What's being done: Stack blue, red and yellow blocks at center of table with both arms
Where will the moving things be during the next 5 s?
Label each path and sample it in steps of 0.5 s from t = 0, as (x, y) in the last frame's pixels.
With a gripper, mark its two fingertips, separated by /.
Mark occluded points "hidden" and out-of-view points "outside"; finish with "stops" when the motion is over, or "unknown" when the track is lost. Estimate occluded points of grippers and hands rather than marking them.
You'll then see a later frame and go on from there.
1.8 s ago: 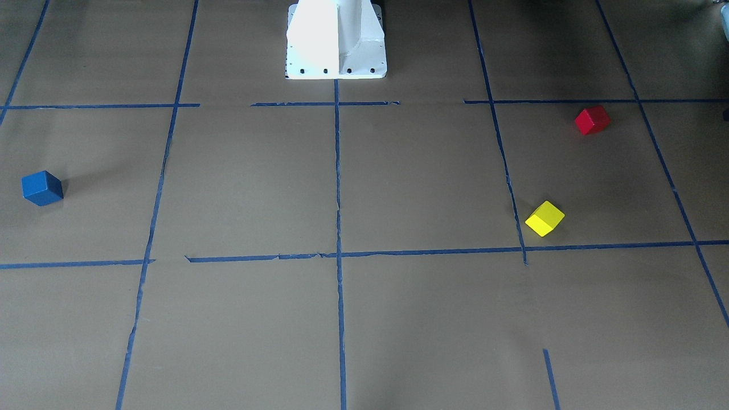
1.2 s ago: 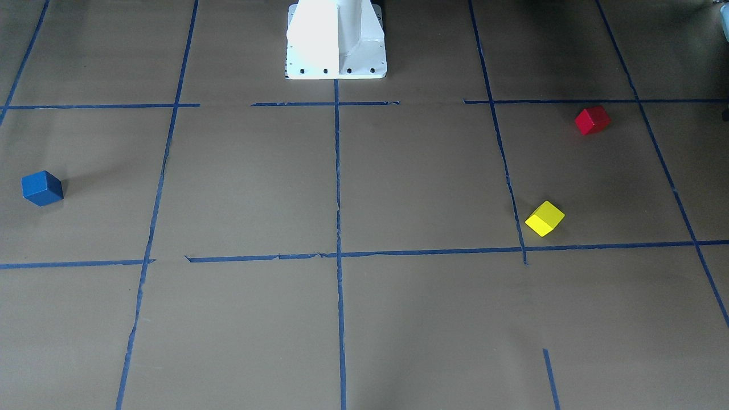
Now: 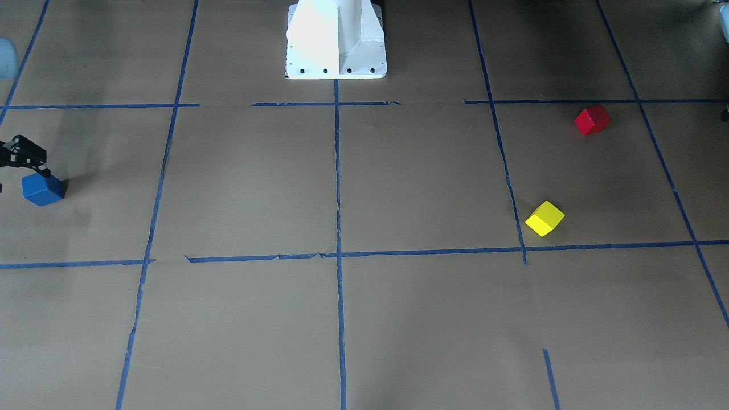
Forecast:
blue block: (42, 188) (42, 188) (88, 194) (135, 199) (181, 205) (283, 193) (346, 183) (343, 184) stops
robot's right gripper: (41, 178)/outside (50, 180)/(6, 193) (54, 183)/(17, 194) (88, 197)/(63, 203) (232, 200)/(207, 202) (340, 182)/(316, 181) (356, 180)/(333, 179) (350, 181)/(327, 181) (357, 180)/(322, 180) (340, 183)/(294, 185) (182, 195)/(128, 206)

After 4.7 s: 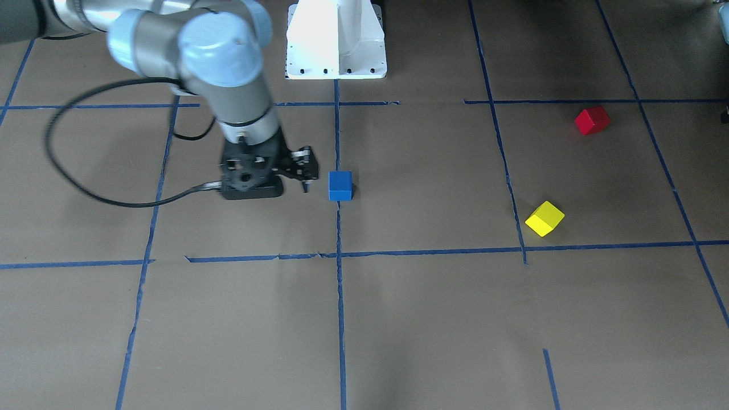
red block: (592, 120) (592, 120) (592, 120) (592, 120) (592, 120) (592, 120) (592, 120) (592, 120) (575, 122) (549, 126) (523, 130)
robot's left gripper: outside/(722, 119) outside outside outside/(715, 134) (703, 139)/(664, 130) (661, 122)/(625, 120) (625, 120)/(593, 124) (608, 119)/(577, 125) (598, 123)/(580, 126) (576, 124)/(556, 125) (506, 140)/(485, 138)
robot's right gripper: (305, 188)/(257, 192) (107, 188)/(50, 203) outside outside stops

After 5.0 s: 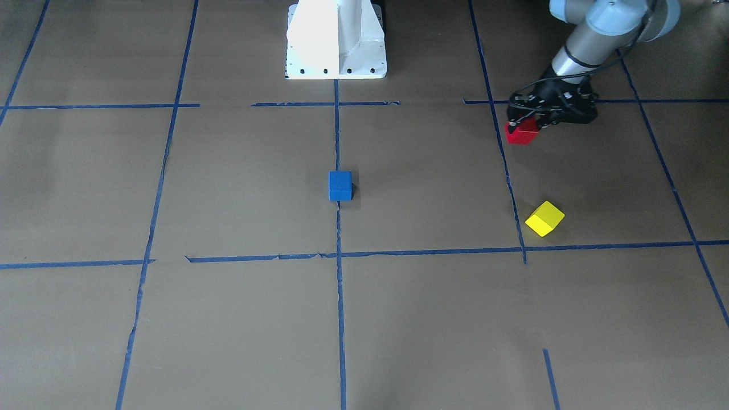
red block: (523, 130) (434, 152) (345, 174) (343, 173) stops
robot's left gripper: (506, 140)/(485, 138) (406, 154)/(382, 150) (353, 183)/(327, 181) (349, 181)/(324, 180) (351, 179)/(326, 179) (351, 179)/(327, 179) (355, 176)/(314, 175) (385, 186)/(340, 182) (493, 205)/(449, 188) (566, 217)/(528, 191) (571, 230)/(537, 203)

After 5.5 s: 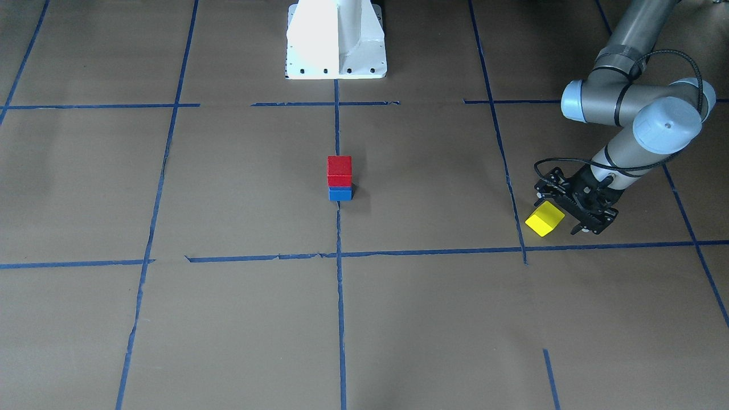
yellow block: (544, 219) (534, 216) (523, 213) (513, 210) (446, 181) (394, 161) (371, 160) (347, 159) (340, 158) stops
robot's left gripper: (572, 232)/(538, 207) (562, 231)/(531, 207) (545, 229)/(525, 216) (519, 212)/(495, 207) (456, 179)/(431, 179) (397, 159)/(371, 160) (355, 160)/(329, 161) (350, 163)/(325, 165) stops

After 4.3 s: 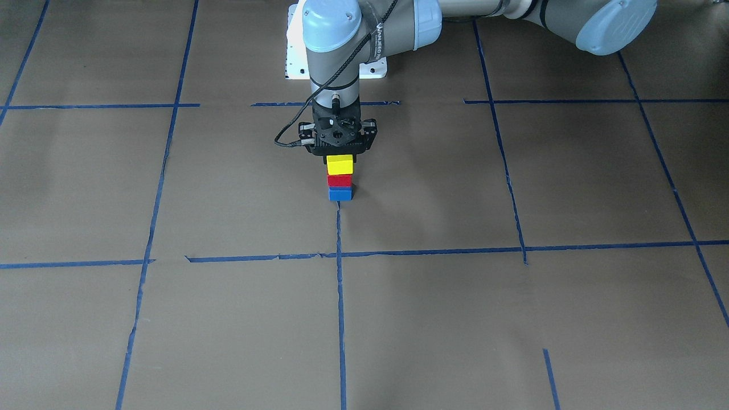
robot's left gripper: (351, 163)/(326, 165) (352, 163)/(324, 165) (355, 159)/(316, 161) (398, 158)/(352, 156) (565, 181)/(517, 172) outside/(702, 160) outside outside stops

